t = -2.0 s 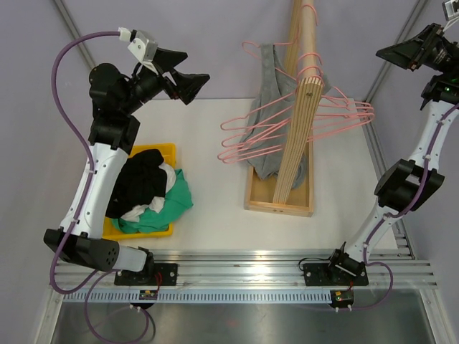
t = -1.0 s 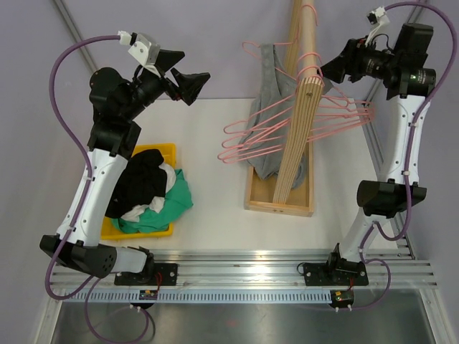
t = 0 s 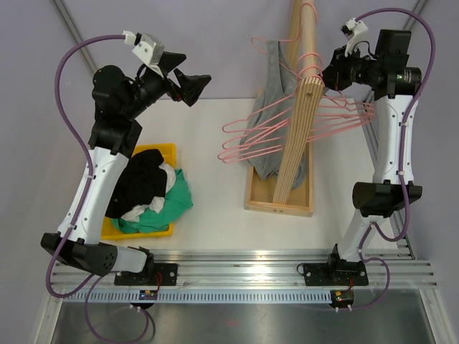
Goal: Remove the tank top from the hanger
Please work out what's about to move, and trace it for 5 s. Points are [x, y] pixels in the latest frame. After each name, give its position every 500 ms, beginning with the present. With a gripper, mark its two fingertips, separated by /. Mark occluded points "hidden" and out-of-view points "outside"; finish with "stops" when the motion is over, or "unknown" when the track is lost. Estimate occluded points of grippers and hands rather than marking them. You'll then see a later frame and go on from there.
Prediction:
grey tank top: [280, 120] [278, 121] [273, 124] [267, 133] [265, 132] [263, 134] [259, 133] [244, 129] [220, 132] [194, 160] [199, 172]
pink hanger: [298, 59] [291, 60] [279, 65] [267, 77] [271, 84] [274, 86] [263, 83] [232, 77] [194, 81] [157, 121] [164, 134]
robot's left gripper: [186, 56]/[210, 75] [187, 57]/[211, 77] [216, 51]/[231, 78] [245, 51]/[256, 80] [256, 67]/[259, 76] [256, 70]/[260, 79] [249, 68]/[255, 76] [208, 65]/[216, 71] [157, 72]/[169, 77] [122, 113]/[135, 117] [133, 134]/[145, 138]
robot's right gripper: [316, 79]/[317, 78] [316, 69]/[317, 68] [296, 78]/[297, 77] [291, 90]/[292, 88] [290, 96]/[291, 95] [290, 98]/[298, 88] [303, 85]/[325, 69] [326, 85]/[355, 74] [365, 94]/[406, 89] [339, 100]/[376, 77] [269, 89]/[291, 63]

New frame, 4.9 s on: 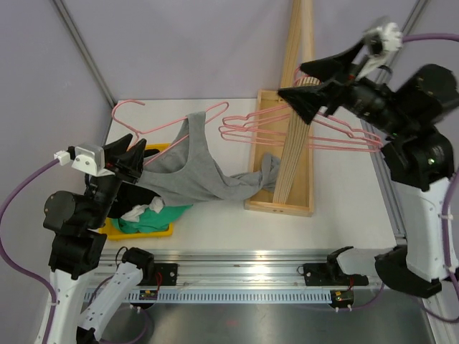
grey tank top: [198, 172] [199, 171] [197, 170] [196, 169] [194, 171] [192, 172] [191, 173] [190, 172] [187, 170] [185, 175] [183, 180]
pink hanger: [164, 135] [165, 133] [166, 132] [166, 131] [163, 132] [158, 135] [154, 139] [148, 148] [136, 161] [131, 145] [125, 129]
wooden clothes rack: [290, 118] [281, 120] [279, 122] stops
bunch of pink hangers: [301, 122] [281, 121] [271, 121] [262, 122] stops
robot's left gripper: [133, 134]/[145, 138] [135, 131]/[147, 135] [135, 131]/[146, 135] [136, 130]/[147, 133] [132, 129]/[144, 133] [124, 139]/[136, 141] [123, 142]/[135, 145] [124, 152]/[135, 155] [108, 172]/[121, 175] [81, 176]/[95, 178] [104, 145]/[116, 146]
robot's right gripper: [280, 89]/[301, 64] [204, 92]/[231, 61] [221, 71]/[255, 44] [190, 91]/[221, 54] [176, 142]/[193, 120] [176, 129]/[195, 110] [190, 117]/[191, 116] [194, 114]/[194, 114] [195, 99]/[195, 99] [192, 108]/[192, 108] [202, 121]/[202, 121]

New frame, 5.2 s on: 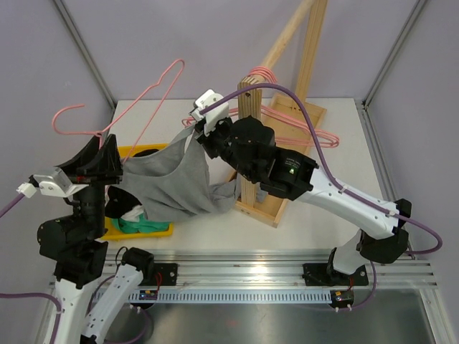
grey tank top: [182, 182] [185, 185] [188, 189] [180, 188] [176, 188] [178, 189] [175, 187] [170, 193] [180, 201] [183, 204] [185, 205]
pink hanger: [123, 123] [121, 115] [121, 111] [100, 105] [86, 99] [87, 93] [83, 81] [77, 115] [119, 127] [123, 136] [122, 138]
robot's left gripper: [101, 133]/[112, 133] [112, 129]/[121, 130] [112, 120]/[119, 122] [79, 113]/[84, 116] [66, 112]/[72, 113] [72, 111]/[78, 110] [73, 98]/[78, 96] [64, 124]/[69, 126] [102, 131]/[108, 132] [109, 145]/[113, 145] [114, 146]/[116, 146]
robot's right gripper: [197, 125]/[197, 125] [188, 144]/[188, 144] [193, 162]/[193, 162] [206, 186]/[206, 186] [222, 201]/[222, 201] [221, 209]/[221, 209] [219, 208]/[219, 208] [214, 192]/[214, 192] [194, 196]/[215, 175] [167, 210]/[184, 183] [156, 216]/[172, 188]

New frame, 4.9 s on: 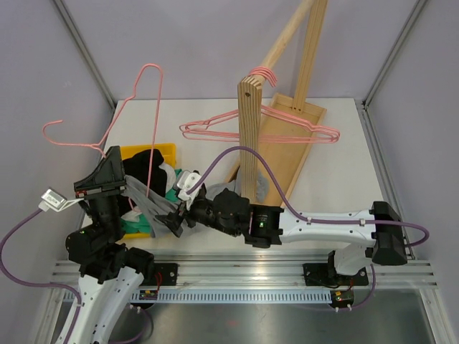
grey tank top: [185, 205] [184, 205] [185, 210] [188, 214] [191, 214] stops
pink hanger: [122, 138] [123, 139] [135, 150] [142, 159] [143, 162] [143, 165] [147, 168] [151, 172] [153, 174] [153, 175] [151, 182]
robot's left gripper: [114, 146]/[116, 146] [112, 147]/[115, 146] [122, 158]/[129, 157] [116, 169]/[124, 169] [118, 172]/[126, 171] [122, 172]/[131, 172] [126, 175]/[135, 176] [127, 179]/[137, 181] [127, 176]/[136, 177] [126, 177]/[136, 178] [121, 185]/[131, 186]
robot's right gripper: [157, 215]/[173, 188] [155, 218]/[169, 191] [142, 186]/[161, 153] [143, 182]/[157, 153] [145, 179]/[153, 152] [136, 173]/[139, 156] [132, 168]/[133, 159] [131, 168]/[132, 160] [134, 172]/[135, 162] [136, 175]/[136, 166] [136, 175]/[136, 174]

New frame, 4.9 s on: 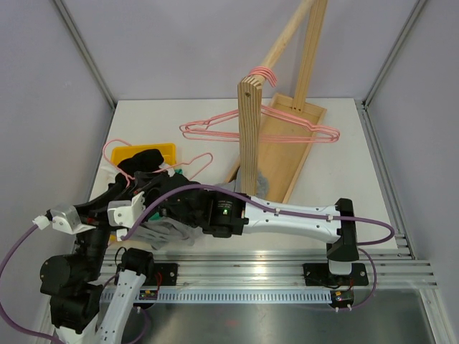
grey tank top: [192, 216] [194, 216] [196, 214] [197, 214] [197, 214] [198, 218] [199, 224] [199, 229] stops
pink hanger: [152, 182] [147, 180] [140, 177] [135, 176] [135, 174] [135, 166] [136, 156] [136, 147] [136, 139] [144, 120] [163, 81]
robot's left gripper: [121, 184]/[131, 186] [123, 187]/[133, 188] [115, 186]/[126, 188] [108, 191]/[126, 192] [109, 193]/[121, 194] [120, 192]/[121, 192] [120, 181]/[121, 181] [119, 169]/[120, 169] [134, 153]/[134, 154] [120, 136]/[121, 136] [146, 89]/[147, 90]
robot's right gripper: [136, 174]/[136, 173] [132, 172]/[132, 171] [119, 167]/[118, 166] [118, 165]/[117, 165] [120, 164]/[120, 163] [119, 161]/[119, 161] [125, 153]/[124, 152] [139, 150]/[139, 140] [136, 175]/[146, 157] [154, 190]/[179, 165] [231, 174]/[270, 136]

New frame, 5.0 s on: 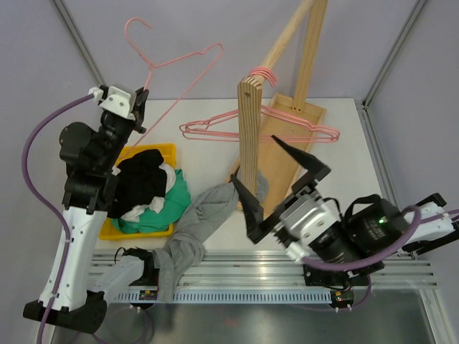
pink hanger: [164, 80] [200, 67] [250, 87] [255, 80] [259, 93] [263, 95] [280, 95] [262, 99] [275, 99] [266, 99] [273, 99]
robot's left gripper: [146, 89]/[147, 89] [182, 59]/[183, 60] [235, 83]/[236, 84] [235, 76]/[236, 77] [240, 91]/[240, 92] [237, 90]/[240, 98] [198, 47]/[229, 75] [105, 90]/[145, 84] [144, 163]/[172, 157] [180, 187]/[206, 188] [193, 198]/[218, 204]
robot's right gripper: [232, 174]/[270, 136] [279, 169]/[314, 134] [317, 150]/[356, 122] [319, 150]/[357, 123] [318, 151]/[357, 124] [318, 151]/[356, 125] [320, 151]/[358, 125] [320, 152]/[357, 126] [317, 154]/[354, 127] stops

